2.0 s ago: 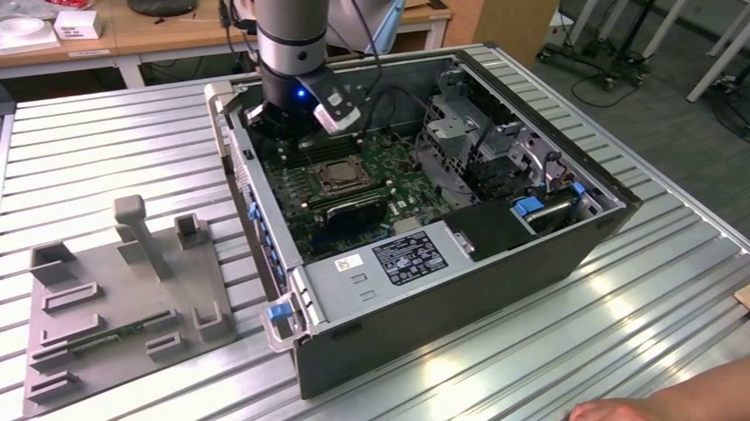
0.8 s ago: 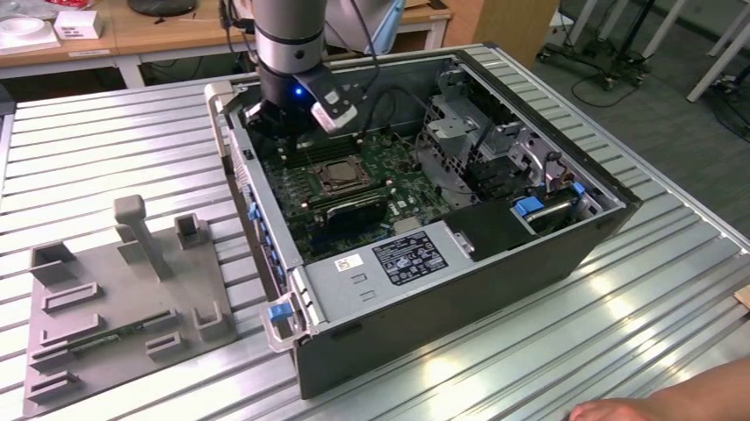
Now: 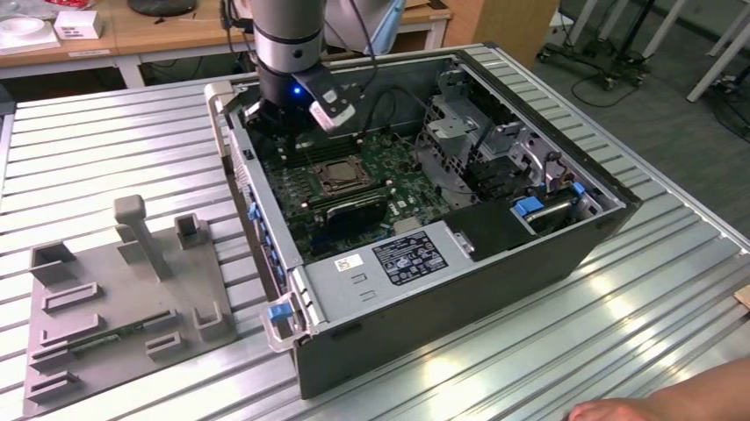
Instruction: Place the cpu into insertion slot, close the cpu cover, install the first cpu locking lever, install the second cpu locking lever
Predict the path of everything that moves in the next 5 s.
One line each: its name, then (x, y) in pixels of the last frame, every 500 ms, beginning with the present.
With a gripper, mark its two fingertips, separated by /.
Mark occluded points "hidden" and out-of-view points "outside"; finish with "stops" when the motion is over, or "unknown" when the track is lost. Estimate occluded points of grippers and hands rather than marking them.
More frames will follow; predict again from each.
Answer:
metal cpu locking lever: (302, 153) (303, 153) (304, 152) (307, 150) (312, 149) (317, 149) (323, 149) (328, 150) stops
gripper: (292, 152)/(292, 152) (293, 150)/(292, 150) (296, 149)/(295, 149) (301, 147)/(301, 147) (307, 145)/(307, 145) (313, 143)/(312, 143) stops

